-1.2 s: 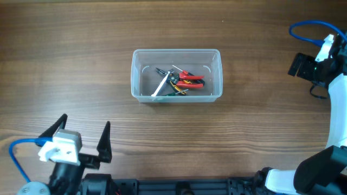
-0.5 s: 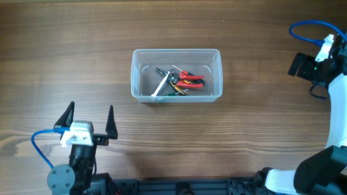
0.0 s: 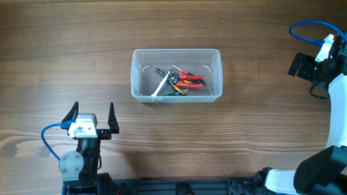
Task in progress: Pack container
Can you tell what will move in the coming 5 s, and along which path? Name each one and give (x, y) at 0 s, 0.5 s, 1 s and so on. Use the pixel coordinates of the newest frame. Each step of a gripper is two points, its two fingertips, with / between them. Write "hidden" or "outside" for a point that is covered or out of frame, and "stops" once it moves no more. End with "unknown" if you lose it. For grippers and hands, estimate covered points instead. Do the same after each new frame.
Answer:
robot's left gripper: (78, 103)/(111, 103) (83, 106)/(113, 106) stops
robot's right gripper: (293, 67)/(321, 77) (293, 67)/(321, 77) (293, 67)/(321, 77) (293, 67)/(321, 77) (293, 67)/(321, 77) (302, 44)/(332, 53) outside (295, 20)/(343, 19) (283, 69)/(327, 68) (264, 85)/(301, 82) (258, 93)/(293, 90)

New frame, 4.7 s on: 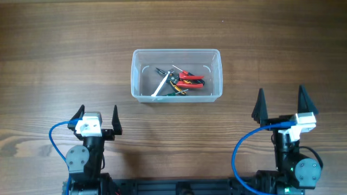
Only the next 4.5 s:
robot's right gripper: (262, 90)/(299, 86) (257, 95)/(292, 91) (253, 98)/(286, 94) (248, 103)/(278, 100) stops

